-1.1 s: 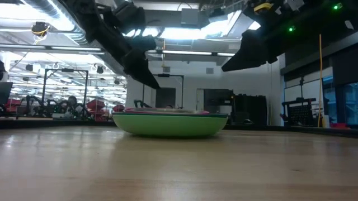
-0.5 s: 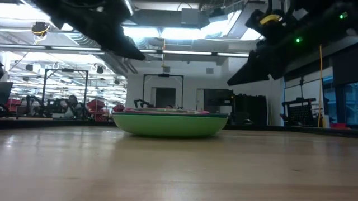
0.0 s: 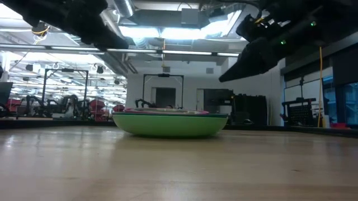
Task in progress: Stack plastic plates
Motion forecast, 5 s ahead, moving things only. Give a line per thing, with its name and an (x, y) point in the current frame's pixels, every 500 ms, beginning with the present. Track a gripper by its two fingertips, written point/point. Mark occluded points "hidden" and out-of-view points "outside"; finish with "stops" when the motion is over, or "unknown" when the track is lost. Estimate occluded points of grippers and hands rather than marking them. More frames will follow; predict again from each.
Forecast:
robot's left gripper: (128, 47)/(127, 45) (112, 47)/(111, 45) (98, 44)/(98, 44) (91, 43)/(91, 43) (93, 44)/(93, 44) (92, 43)/(92, 43) (92, 43)/(92, 43) (93, 50)/(93, 50) stops
robot's right gripper: (221, 76)/(221, 77) (237, 57)/(236, 58) (258, 51)/(258, 51) (271, 46)/(270, 47) (271, 53)/(271, 54) (279, 51)/(278, 51) (280, 58)/(280, 58) stops

